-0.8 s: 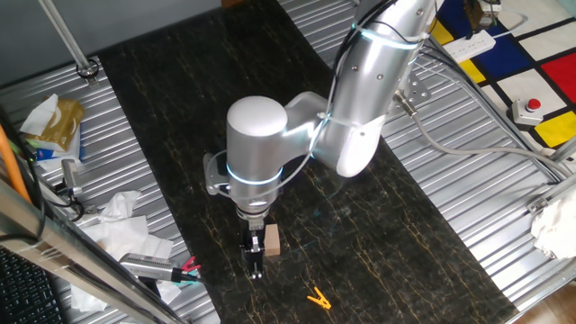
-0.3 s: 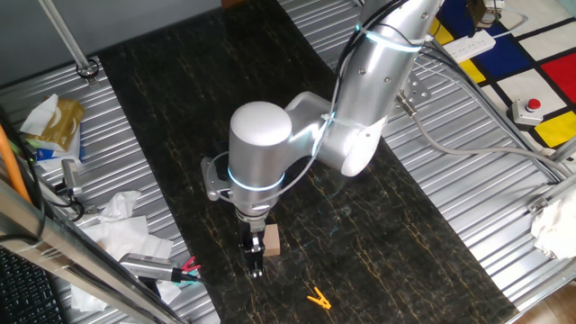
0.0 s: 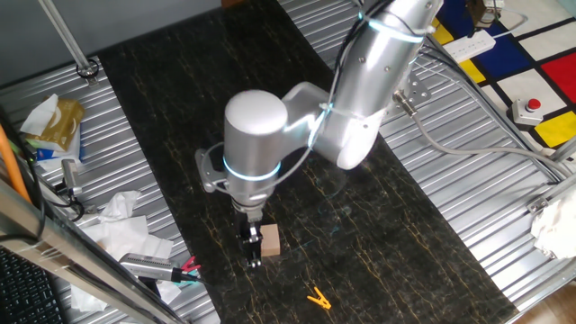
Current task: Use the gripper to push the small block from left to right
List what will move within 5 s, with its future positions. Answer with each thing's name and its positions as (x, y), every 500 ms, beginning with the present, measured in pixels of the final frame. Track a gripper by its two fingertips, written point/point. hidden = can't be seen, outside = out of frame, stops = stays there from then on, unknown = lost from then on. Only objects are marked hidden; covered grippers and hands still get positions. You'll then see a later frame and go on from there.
gripper: (251, 263)/(239, 229) (251, 260)/(239, 226) (253, 267)/(244, 233) (257, 274)/(249, 240) (260, 281)/(253, 246) (262, 284)/(255, 249) (264, 285)/(253, 249) (264, 279)/(246, 243) (257, 263)/(237, 229) (251, 248)/(233, 221) (249, 234)/(230, 209)

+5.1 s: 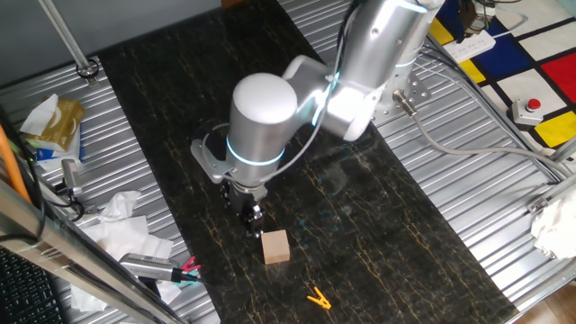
gripper: (249, 232)/(230, 207) (246, 229)/(227, 205) (238, 235)/(220, 211) (234, 239)/(216, 214) (234, 239)/(216, 214) (231, 241)/(213, 216) (228, 243)/(212, 219) (226, 243)/(213, 224) stops

